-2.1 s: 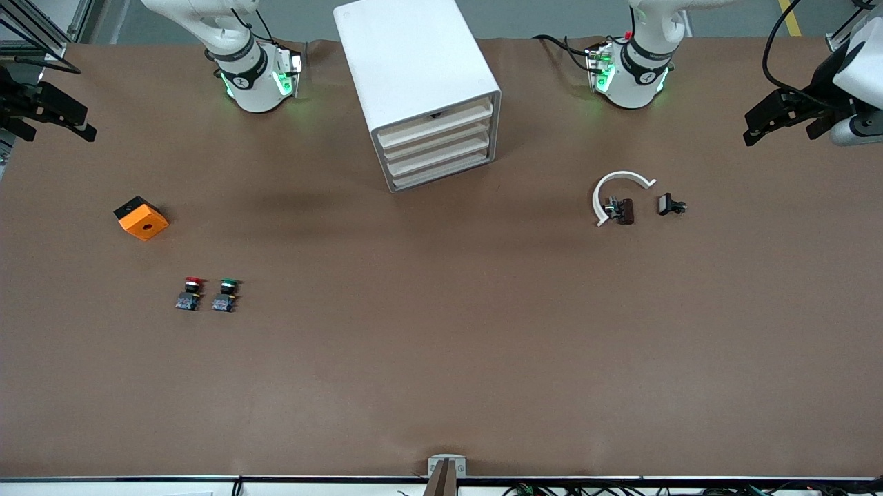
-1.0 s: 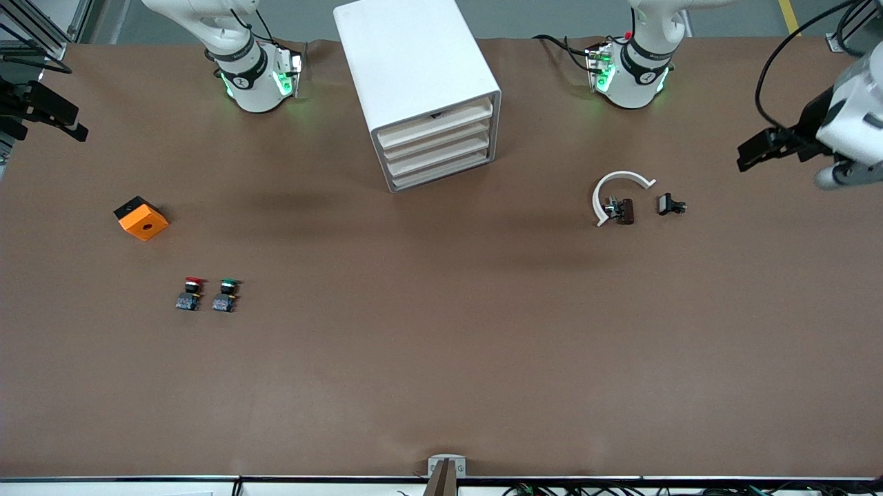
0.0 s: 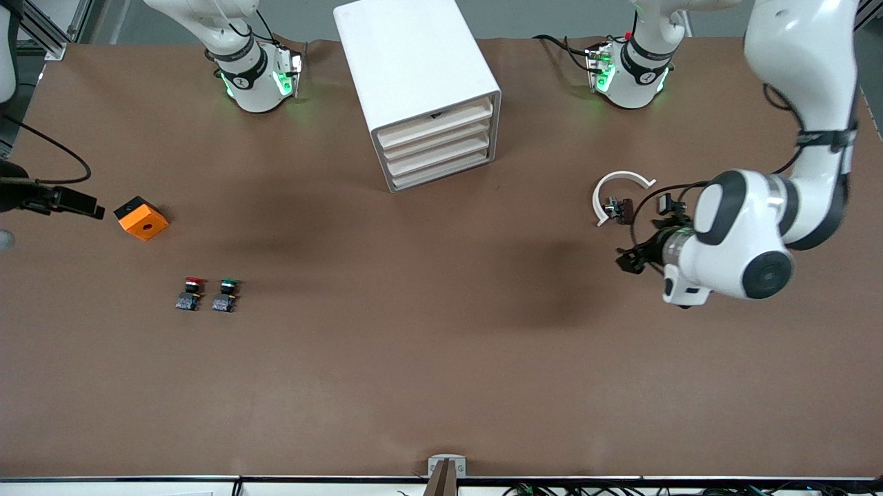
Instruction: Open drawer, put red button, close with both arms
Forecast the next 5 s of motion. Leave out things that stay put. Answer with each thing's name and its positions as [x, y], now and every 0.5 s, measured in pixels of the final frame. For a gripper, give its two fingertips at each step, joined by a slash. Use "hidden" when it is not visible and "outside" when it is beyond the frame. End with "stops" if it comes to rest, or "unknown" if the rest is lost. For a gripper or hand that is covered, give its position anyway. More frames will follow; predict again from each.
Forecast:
red push button: [190, 293] [190, 293] [190, 293] [190, 293] [190, 293] [190, 293] [187, 290] [204, 274] [261, 246] [342, 209] [399, 186]
white drawer: [424, 91] [424, 91] [424, 91] [424, 91] [424, 91] [424, 91] [424, 91] [438, 129] [448, 160] [450, 167] [450, 167]
robot's left gripper: [623, 247]/[655, 220] [550, 243]/[565, 209] [508, 204]/[514, 170] [478, 180]/[475, 149] [461, 165]/[458, 138] [451, 144]/[448, 126] [446, 131]/[446, 127] [463, 160]/[462, 157] [477, 185]/[477, 182] [496, 226]/[494, 201] [517, 264]/[527, 226]
robot's right gripper: [52, 209]/[101, 213] [93, 262]/[136, 266] [134, 286]/[172, 290] [159, 294]/[194, 300] [166, 295]/[199, 302] [178, 297]/[201, 301] [181, 294]/[195, 297] [191, 280]/[206, 285] [247, 250]/[262, 259] [334, 213]/[347, 224] [404, 178]/[416, 189]

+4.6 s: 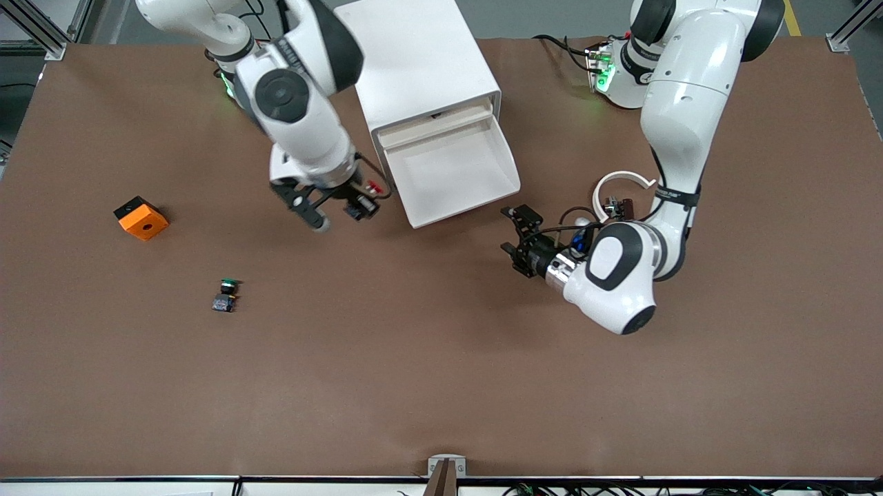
red push button: [366, 198] [413, 181] [445, 175] [454, 178] [452, 180] [450, 180] [448, 178] [443, 167] [434, 145] hidden hidden
white drawer: [450, 167] [450, 167] [450, 167] [450, 167] [450, 167] [450, 167] [448, 164] [443, 152] [433, 122] [425, 96] [424, 91]
robot's left gripper: [503, 240]/[503, 208] [529, 274]/[540, 235] [566, 289]/[588, 252] [570, 270]/[608, 250] [529, 260]/[567, 247] [499, 227]/[535, 216] [482, 213]/[517, 204] [465, 198]/[499, 188] [443, 171]/[478, 163] [430, 153]/[464, 145] [429, 162]/[464, 154]
robot's right gripper: [356, 202]/[369, 213] [413, 175]/[426, 187] [436, 172]/[448, 183] [443, 175]/[454, 186] [437, 169]/[460, 191] [395, 175]/[428, 203] [283, 194]/[327, 215] [142, 202]/[193, 213] [52, 200]/[104, 205] stops

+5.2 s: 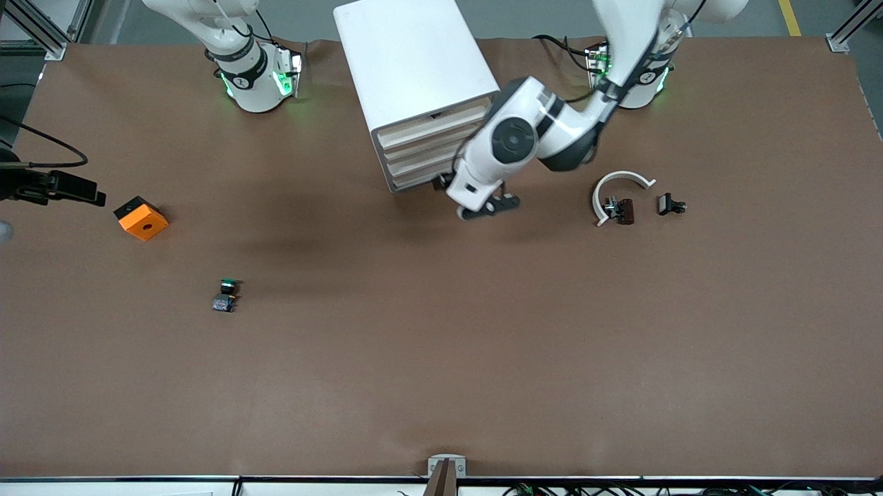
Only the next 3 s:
robot's left gripper: [445, 187]/[481, 178] [539, 255]/[580, 242] [654, 272]/[698, 255] [697, 250]/[750, 235] [740, 202]/[801, 192] [737, 154]/[796, 150] [741, 145]/[800, 142]
robot's right gripper: [49, 199]/[102, 200] [26, 185]/[83, 187] [21, 154]/[79, 154] [33, 144]/[90, 143] stops

